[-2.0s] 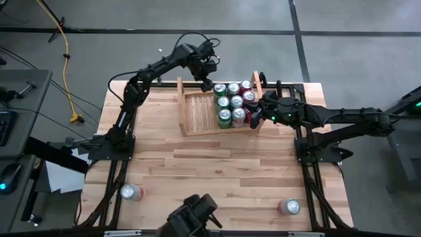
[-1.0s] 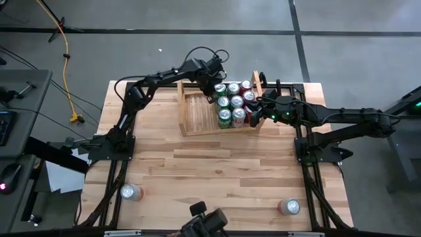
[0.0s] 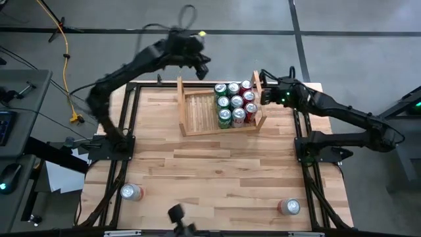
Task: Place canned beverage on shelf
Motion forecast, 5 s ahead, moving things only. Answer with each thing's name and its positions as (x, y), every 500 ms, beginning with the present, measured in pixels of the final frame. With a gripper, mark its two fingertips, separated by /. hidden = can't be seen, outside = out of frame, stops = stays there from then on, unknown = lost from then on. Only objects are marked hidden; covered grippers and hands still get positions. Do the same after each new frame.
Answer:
robot's left gripper: (209, 61)/(209, 61) (184, 73)/(184, 73) (175, 72)/(175, 72) (175, 74)/(175, 74) (175, 73)/(175, 73) (175, 78)/(176, 81) (178, 73)/(181, 86) (164, 128)/(169, 144) (135, 165)/(136, 185) (127, 177)/(124, 197) (129, 177)/(125, 197)
robot's right gripper: (264, 90)/(264, 90) (272, 111)/(272, 111) (263, 111)/(263, 111) (258, 122)/(258, 122) (271, 120)/(271, 120) (269, 108)/(269, 108) (268, 111)/(268, 111) (267, 113)/(267, 113) (268, 111)/(268, 111) (269, 109)/(269, 109) (269, 108)/(269, 108)

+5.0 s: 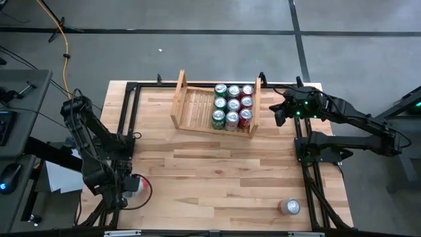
pink and silver can: (134, 187) (137, 184) (140, 181) (143, 178) (160, 153) (178, 128) (177, 87) (175, 77) (172, 74) (174, 74) (179, 76)
robot's left gripper: (129, 177)/(125, 197) (132, 172)/(131, 191) (134, 162)/(147, 174) (139, 165)/(154, 172) (144, 168)/(154, 173) (177, 123)/(181, 122) (175, 73)/(171, 71) (174, 70)/(170, 68) (171, 65)/(165, 63) (171, 65)/(165, 63) (179, 69)/(173, 66)
robot's right gripper: (269, 108)/(269, 108) (269, 107)/(269, 107) (269, 108)/(269, 108) (266, 110)/(266, 110) (264, 111)/(264, 111) (247, 109)/(247, 109) (222, 108)/(220, 103) (196, 113)/(198, 97) (187, 100)/(197, 81) (178, 95)/(189, 76) (175, 93)/(187, 74)

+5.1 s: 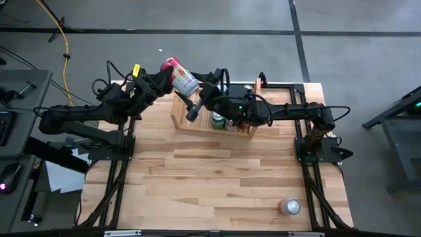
pink and silver can: (180, 76) (191, 78) (203, 80) (214, 117) (218, 121) (220, 121) (220, 121) (220, 122) (220, 122) (217, 122) (215, 122)
robot's left gripper: (179, 69)/(174, 66) (178, 66)/(175, 67) (169, 62)/(172, 65) (174, 80)/(182, 91) (148, 88)/(154, 90) (161, 104)/(161, 104) (172, 108)/(172, 108) (176, 115)/(176, 115) (177, 119)/(177, 119) (170, 94)/(170, 94) (187, 104)/(188, 111)
robot's right gripper: (176, 92)/(187, 74) (181, 89)/(192, 73) (202, 90)/(211, 74) (219, 128)/(222, 114) (226, 133)/(229, 118) (226, 133)/(229, 118) (226, 133)/(229, 118) (226, 133)/(229, 118) (226, 133)/(228, 118) (217, 123)/(221, 110) (217, 130)/(219, 116)

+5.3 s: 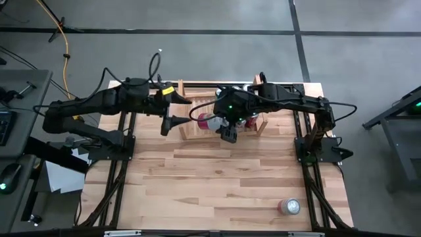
pink and silver can: (213, 122) (210, 126) (207, 131) (200, 125) (191, 113) (190, 99) (199, 100) (207, 101) (213, 97) (209, 103) (207, 115)
robot's left gripper: (191, 103)/(192, 119) (204, 116)/(203, 133) (207, 121)/(205, 138) (198, 118)/(198, 131) (189, 110)/(193, 121) (188, 98)/(197, 106) (205, 100)/(213, 111) (205, 98)/(214, 109) (199, 100)/(209, 114) (165, 96)/(175, 107) (147, 84)/(155, 93)
robot's right gripper: (217, 131)/(220, 117) (215, 134)/(217, 120) (211, 140)/(212, 125) (212, 137)/(214, 119) (224, 128)/(228, 110) (201, 96)/(212, 90) (209, 102)/(221, 94) (207, 106)/(218, 98) (208, 101)/(216, 93) (205, 100)/(213, 90) (207, 120)/(213, 109)

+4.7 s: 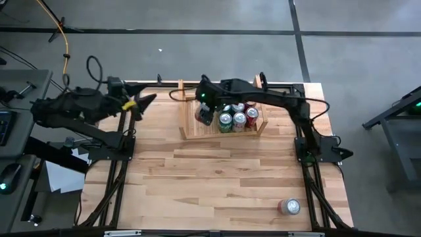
pink and silver can: (205, 112) (208, 118) (210, 122) stops
robot's left gripper: (150, 85)/(158, 95) (150, 86)/(159, 95) (154, 89)/(162, 99) (155, 91)/(163, 101) (153, 90)/(160, 100) (152, 91)/(161, 102) (176, 103)/(177, 115) (181, 104)/(180, 116) stops
robot's right gripper: (202, 113)/(208, 102) (207, 123)/(212, 112) (209, 127)/(213, 116) (208, 131)/(214, 117) (205, 124)/(210, 109) (221, 123)/(225, 106) (233, 119)/(238, 105) (235, 115)/(238, 99) stops

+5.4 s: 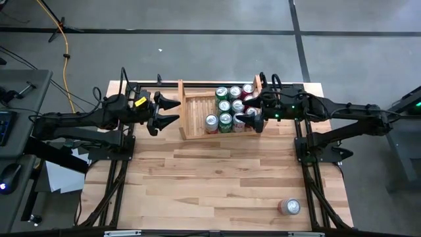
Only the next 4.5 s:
robot's left gripper: (181, 104)/(180, 116) (181, 103)/(180, 115) (188, 110)/(187, 119) (199, 150)/(199, 151) (193, 141)/(193, 141) (190, 129)/(190, 129) (189, 124)/(189, 124) (187, 126)/(187, 126) (168, 105)/(168, 107) (172, 99)/(172, 110)

